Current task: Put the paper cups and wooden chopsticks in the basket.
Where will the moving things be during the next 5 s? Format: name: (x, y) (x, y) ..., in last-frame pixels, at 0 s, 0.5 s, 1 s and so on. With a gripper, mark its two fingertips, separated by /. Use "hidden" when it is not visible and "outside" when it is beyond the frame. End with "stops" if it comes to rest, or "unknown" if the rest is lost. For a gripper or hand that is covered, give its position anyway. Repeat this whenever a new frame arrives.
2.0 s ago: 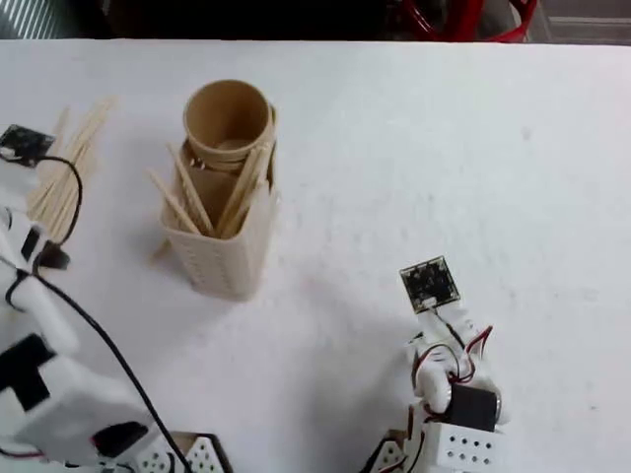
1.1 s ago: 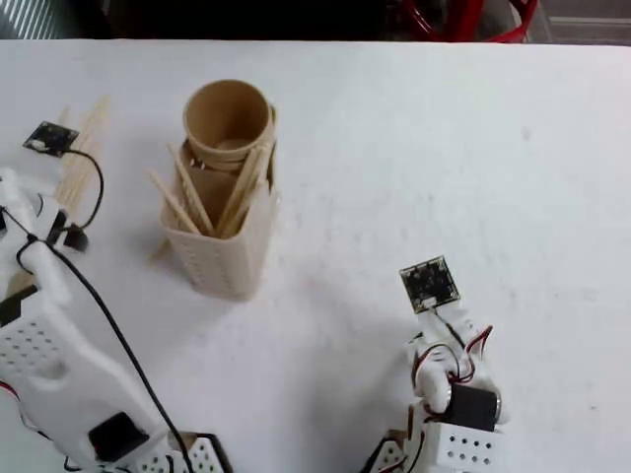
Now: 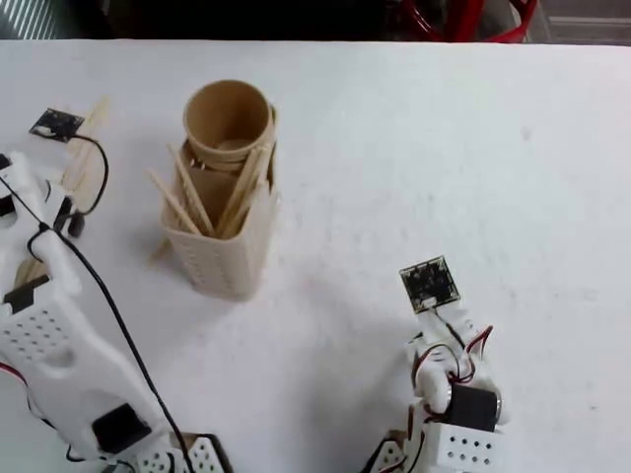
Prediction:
wooden chopstick: (47, 197) (47, 197) (47, 197) (47, 197) (49, 197) (55, 198) (55, 193) (49, 185) (8, 148) (79, 99) (191, 102)
wooden chopstick: (54, 225) (54, 225) (54, 225) (56, 225) (60, 226) (66, 229) (66, 229) (57, 225) (57, 225) hidden hidden
left gripper: (49, 208)/(71, 219) (48, 206)/(70, 218) (51, 209)/(75, 224) (54, 211)/(78, 228) (55, 211)/(78, 228) (58, 209)/(75, 223) (56, 202)/(66, 210) (47, 191)/(54, 196) (0, 154)/(8, 157) (79, 98)/(93, 97) (185, 91)/(198, 95)

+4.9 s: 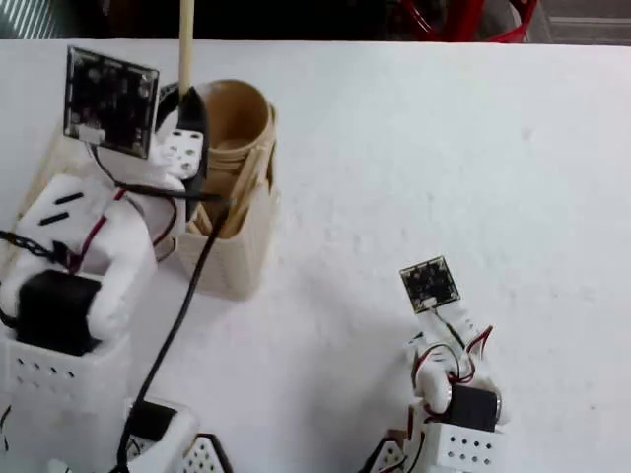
wooden chopstick: (184, 94) (217, 134) (207, 202) stops
wooden chopstick: hidden (57, 225) hidden (57, 225) (57, 225) (57, 225) (57, 225) (82, 221) (113, 217) (118, 227) (118, 227)
wooden chopstick: (61, 175) (61, 175) (61, 175) (61, 175) (61, 175) (61, 175) (61, 175) (88, 182) (122, 190) (131, 192) (131, 192)
wooden chopstick: hidden (45, 219) (45, 219) (45, 219) (45, 219) (45, 219) (45, 219) (73, 218) (108, 217) (114, 222) (114, 222)
wooden chopstick: (57, 179) (57, 179) (57, 179) (57, 179) (57, 179) (57, 179) (57, 179) (83, 189) (116, 200) (122, 205) (122, 205)
wooden chopstick: (36, 189) (36, 189) (36, 189) (36, 189) (36, 189) (36, 189) (36, 189) (61, 206) (94, 227) (97, 241) (97, 241)
left gripper: (178, 84)/(191, 88) (209, 120)/(225, 125) (157, 111)/(187, 116) (0, 156)/(17, 162) outside (7, 181)/(35, 190) (11, 182)/(32, 190) (42, 186)/(59, 193) (79, 190)/(93, 197) (77, 196)/(93, 205) (45, 179)/(58, 187)

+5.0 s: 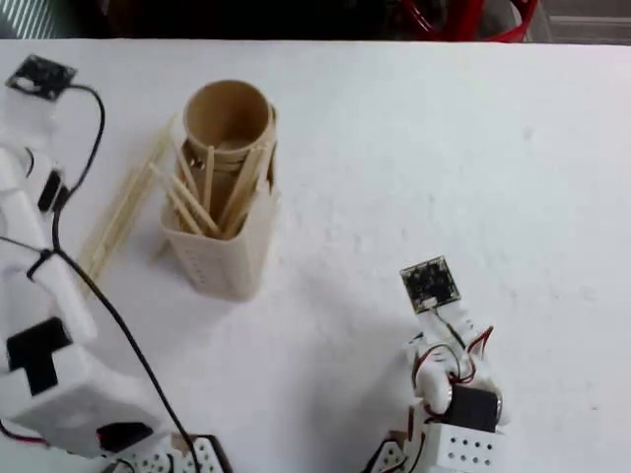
wooden chopstick: (118, 227) (118, 227) (118, 227) (118, 227) (120, 227) (104, 235) (98, 248) (93, 258) stops
wooden chopstick: (131, 192) (131, 192) (131, 192) (131, 192) (131, 197) (106, 217) (96, 232) (89, 244) stops
wooden chopstick: (114, 222) (114, 222) (114, 222) (114, 222) (116, 223) (101, 233) (95, 246) (90, 256) stops
wooden chopstick: (122, 205) (122, 205) (122, 205) (122, 205) (124, 207) (103, 219) (97, 230) (92, 238) stops
wooden chopstick: (97, 241) (97, 241) (97, 241) (97, 241) (97, 241) (91, 241) (85, 243) stops
left gripper: (45, 179)/(58, 187) (99, 215)/(111, 224) (109, 213)/(124, 225) (122, 200)/(140, 213) (124, 200)/(136, 209) (90, 210)/(104, 221) (73, 217)/(90, 229) (62, 225)/(80, 239) (73, 239)/(92, 253) (85, 252)/(104, 267) (86, 249)/(108, 265)

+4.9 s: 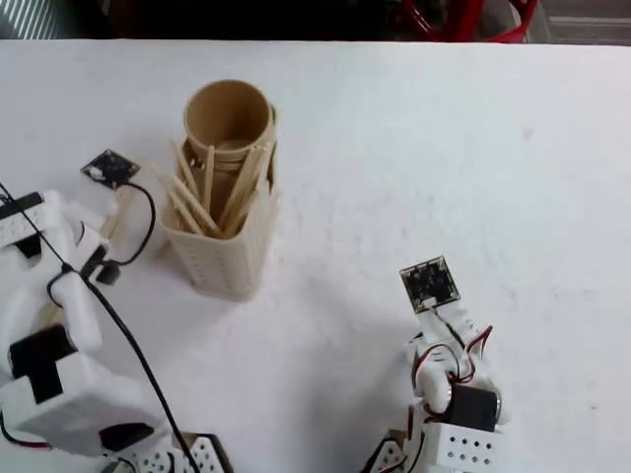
wooden chopstick: (93, 258) (93, 258) (93, 258) (93, 258) (93, 258) (97, 259) (92, 254) (51, 235) (75, 157) (143, 100) (191, 182)
left gripper: (86, 249)/(107, 265) (88, 247)/(110, 264) (85, 244)/(107, 260) (80, 245)/(103, 262) (84, 246)/(104, 262) (92, 251)/(104, 261) (91, 248)/(99, 254) (49, 227)/(58, 231) (64, 133)/(79, 134) (130, 65)/(148, 65) (126, 68)/(159, 71)

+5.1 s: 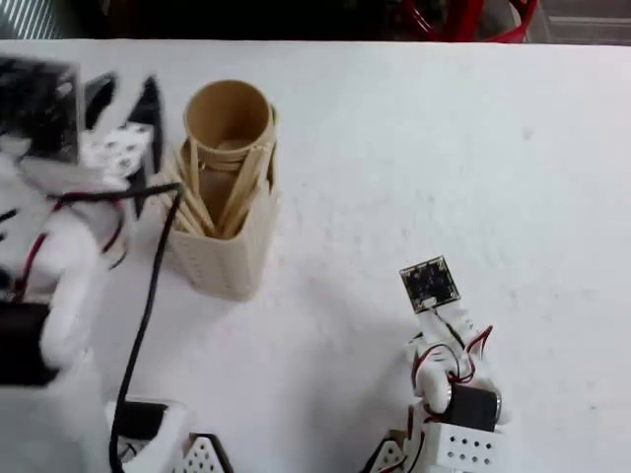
wooden chopstick: hidden (89, 244) (89, 244) (89, 244) (90, 245) (84, 238) (51, 190) (60, 115) (172, 74) (214, 99) (203, 113)
wooden chopstick: hidden (94, 260) (94, 260) (94, 260) (93, 260) (82, 253) (46, 210) (61, 144) (173, 102) (214, 125) (198, 155)
left gripper: (115, 72)/(153, 76) (24, 212)/(54, 219) (69, 244)/(90, 258) (75, 248)/(95, 264) (81, 253)/(98, 267) (79, 246)/(89, 254) (43, 195)/(55, 200) (49, 109)/(73, 111) (158, 48)/(179, 51) (206, 91)/(224, 95) (191, 106)/(214, 112)

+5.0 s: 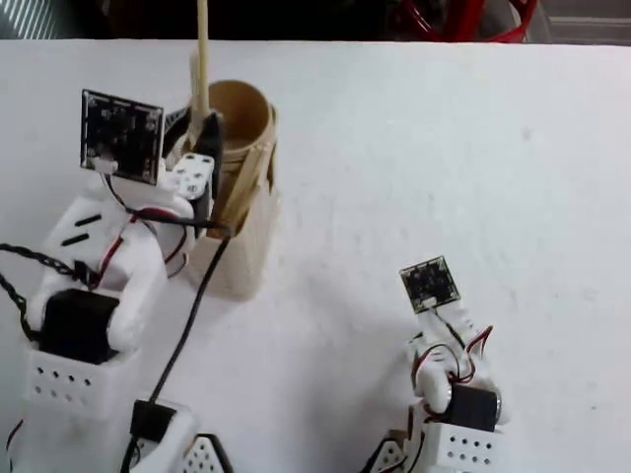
wooden chopstick: (203, 113) (198, 204) stops
wooden chopstick: (198, 155) (193, 208) stops
wooden chopstick: hidden hidden (92, 238) (92, 238) (92, 238) (92, 238) (96, 235) (73, 217) (14, 128) (128, 103) (201, 102)
left gripper: (191, 106)/(214, 112) (115, 139)/(142, 141) (7, 221)/(25, 229) (39, 237)/(61, 252) (69, 221)/(92, 237) (80, 218)/(103, 235) (92, 226)/(103, 234) (71, 213)/(80, 219) (8, 134)/(19, 138) (115, 78)/(136, 82) (193, 89)/(211, 92)

